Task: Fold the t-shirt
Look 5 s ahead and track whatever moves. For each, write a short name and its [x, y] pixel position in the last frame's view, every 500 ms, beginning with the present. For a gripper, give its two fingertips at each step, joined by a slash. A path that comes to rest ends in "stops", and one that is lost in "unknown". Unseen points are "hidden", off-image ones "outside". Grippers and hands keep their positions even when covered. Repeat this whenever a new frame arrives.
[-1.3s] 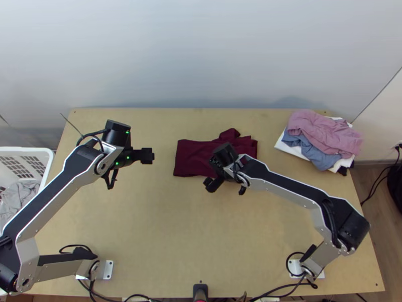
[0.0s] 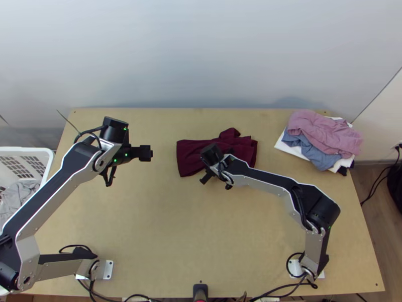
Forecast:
maroon t-shirt: [217, 155] [252, 138] [286, 122] [336, 110] [381, 115] [344, 118] [330, 123] [322, 127] [323, 128] [323, 129] [322, 131]
robot's left gripper: [126, 151]/[149, 151] [125, 149]/[148, 149] [123, 148]/[145, 148] [120, 154]/[143, 154] [117, 158]/[139, 156] [105, 160]/[127, 158] [104, 160]/[127, 157] [105, 159]/[128, 157] stops
robot's right gripper: [211, 161]/[212, 160] [224, 135]/[225, 134] [273, 105]/[275, 105] [356, 90]/[358, 91] outside [352, 99]/[354, 100] [322, 103]/[323, 104] [318, 134]/[328, 137] [329, 116]/[349, 126] [313, 108]/[331, 117] [298, 128]/[316, 135]

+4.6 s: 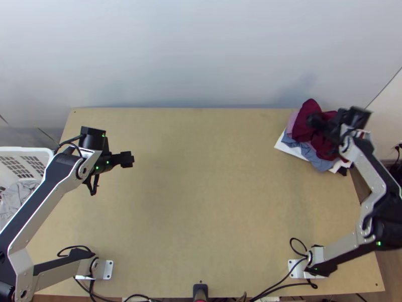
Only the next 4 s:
robot's left gripper: [107, 161]/[130, 158] [107, 161]/[130, 158] [100, 151]/[123, 146] [90, 155]/[114, 150] [81, 174]/[105, 170] [71, 188]/[95, 183] stops
robot's right gripper: [307, 114]/[325, 123] [300, 126]/[318, 133] [314, 91]/[337, 97] [289, 126]/[315, 126] [278, 164]/[303, 159] [280, 176]/[304, 172] [288, 175]/[313, 174] [298, 181]/[324, 183] [297, 183]/[324, 183]

